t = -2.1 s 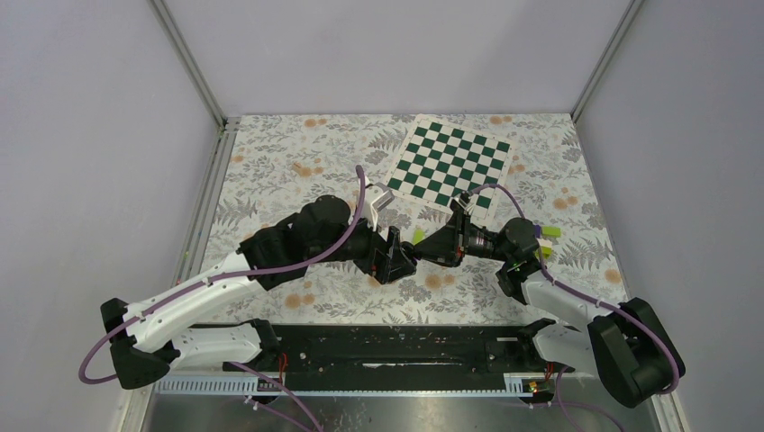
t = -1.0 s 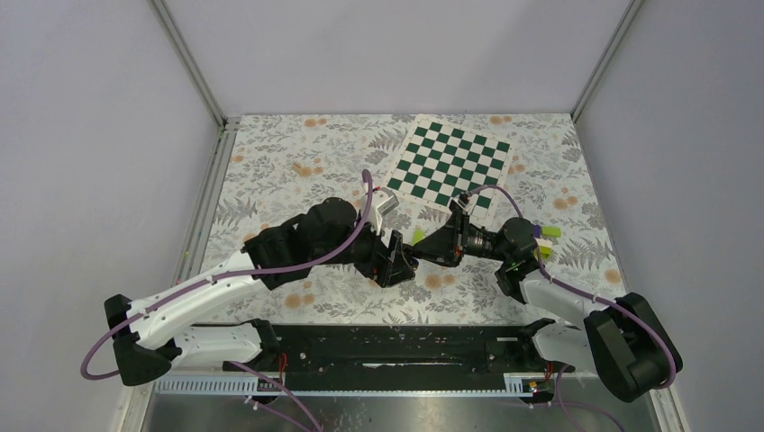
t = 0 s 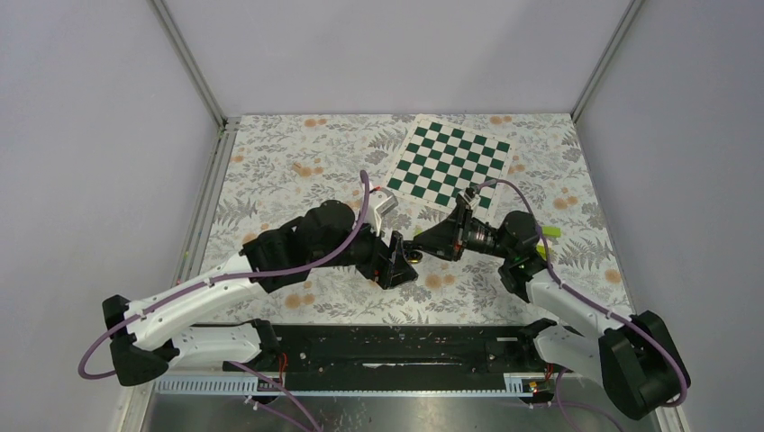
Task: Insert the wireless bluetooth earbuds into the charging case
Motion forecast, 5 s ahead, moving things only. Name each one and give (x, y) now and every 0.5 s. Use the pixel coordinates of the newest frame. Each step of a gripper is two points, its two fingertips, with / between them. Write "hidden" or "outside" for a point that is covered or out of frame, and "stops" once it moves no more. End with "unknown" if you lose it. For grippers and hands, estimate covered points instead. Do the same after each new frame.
black earbud charging case: (412, 253) (415, 259) (419, 265) (419, 254) (418, 238) (417, 231) stops
robot's left gripper: (396, 257)/(418, 274) (394, 249)/(417, 266) (388, 257)/(413, 265) (386, 257)/(411, 261) (379, 229)/(406, 232) (379, 234)/(400, 235) (392, 229)/(406, 228) (399, 230)/(409, 229) (403, 230)/(411, 229) stops
robot's right gripper: (413, 239)/(413, 243) (417, 250)/(418, 254) (420, 252)/(421, 255) (426, 243)/(429, 245) (426, 227)/(428, 230) (427, 220)/(429, 223) stops

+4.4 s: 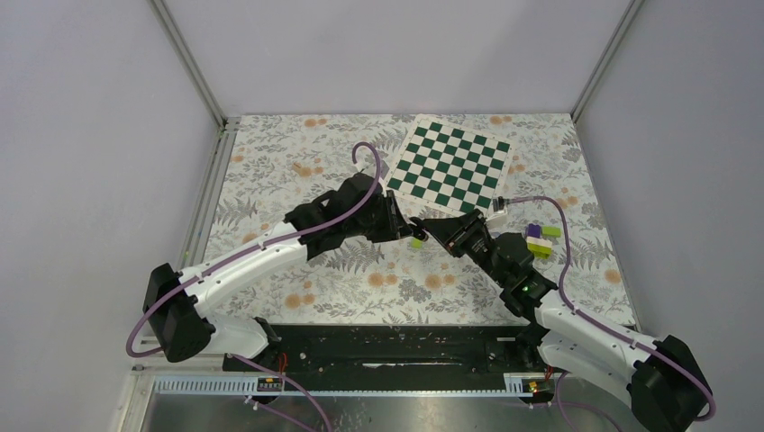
black earbud charging case: (418, 229) (417, 228) (417, 228) (416, 228) (415, 228) (415, 228) (415, 228) (414, 232) (412, 236) (407, 242) (401, 249)
robot's left gripper: (406, 232)/(411, 231) (405, 230)/(410, 229) (408, 233)/(418, 229) (396, 234)/(409, 230) (397, 226)/(406, 225) (401, 224)/(405, 223) (404, 227)/(407, 226) (408, 232)/(412, 230) (372, 238)/(397, 233) (372, 232)/(388, 233) (383, 242)/(393, 242)
robot's right gripper: (424, 220)/(426, 223) (423, 219)/(425, 222) (423, 219)/(425, 222) (423, 219)/(425, 222) (424, 219)/(426, 222) (424, 219)/(426, 222) (425, 221)/(427, 224) (426, 220)/(427, 223) (421, 227)/(423, 229) (407, 229)/(408, 230) (404, 238)/(403, 238)

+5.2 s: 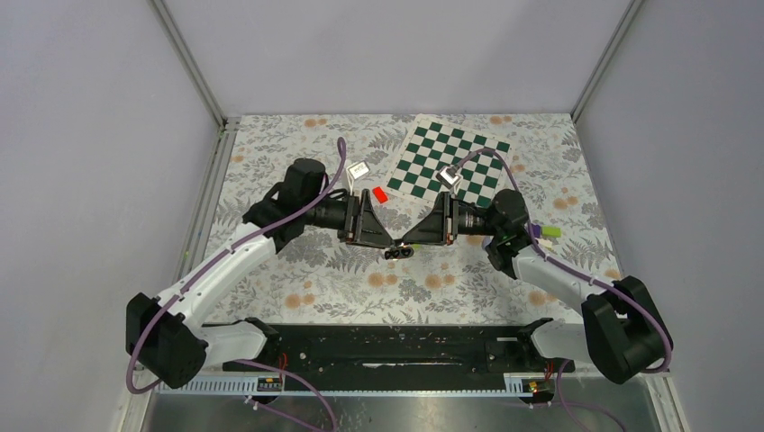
black earbud charging case: (399, 252) (397, 251) (395, 248) (394, 243) (383, 232) (374, 228) (371, 229) stops
robot's left gripper: (386, 244)/(395, 243) (394, 241)/(397, 240) (394, 241)/(397, 240) (393, 241)/(396, 239) (375, 223)/(379, 220) (368, 223)/(372, 218) (364, 225)/(369, 221) stops
robot's right gripper: (403, 237)/(402, 238) (401, 235)/(400, 236) (401, 234)/(400, 235) (402, 224)/(411, 228) (422, 242)/(440, 238) (382, 252)/(405, 241) (364, 242)/(386, 232) (364, 242)/(376, 237) (364, 240)/(370, 237) (367, 239)/(373, 235) (371, 238)/(379, 234)

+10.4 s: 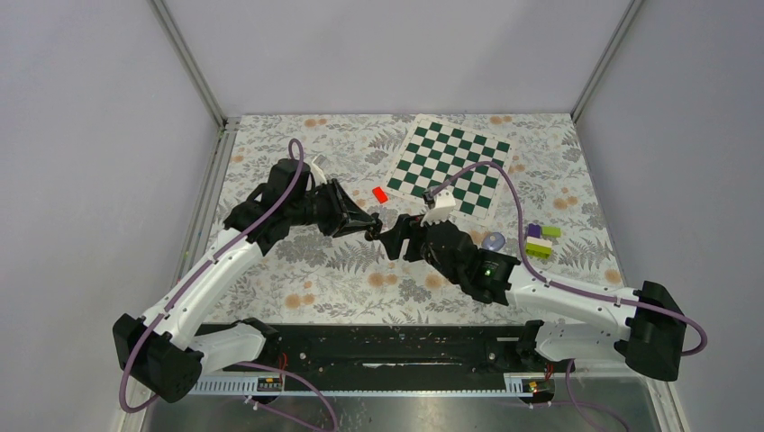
black earbud charging case: (372, 228) (372, 229) (372, 230) (372, 231) (371, 233) (372, 238) (375, 247) (375, 249) (377, 251) (381, 257) (385, 265)
robot's left gripper: (369, 225)/(374, 221) (369, 225)/(374, 221) (369, 225)/(373, 221) (368, 225)/(373, 221) (369, 226)/(373, 222) (373, 231)/(377, 229) (371, 242)/(376, 241) (372, 243)/(376, 242) (374, 245)/(378, 244) (377, 252)/(381, 250) (382, 258)/(386, 255)
robot's right gripper: (381, 235)/(405, 230) (388, 234)/(408, 232) (371, 238)/(383, 236) (371, 237)/(379, 235) (375, 237)/(380, 236) (384, 244)/(388, 241) (388, 254)/(391, 250) (380, 261)/(383, 256) (377, 256)/(380, 252) (393, 263)/(395, 257) (397, 278)/(398, 271)

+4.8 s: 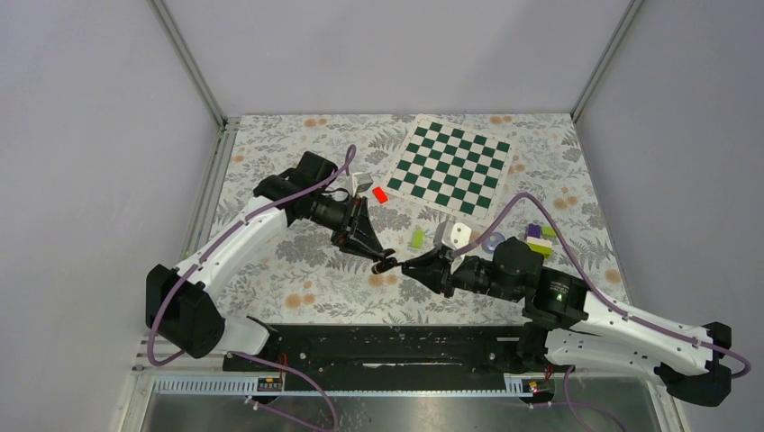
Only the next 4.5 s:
robot's right gripper: (402, 270)/(404, 263) (391, 282)/(392, 275) (389, 279)/(391, 273) (388, 273)/(389, 267) (383, 271)/(384, 265) (386, 268)/(388, 261) (385, 269)/(387, 263) (387, 271)/(389, 265) (391, 276)/(392, 270) (389, 277)/(391, 271)

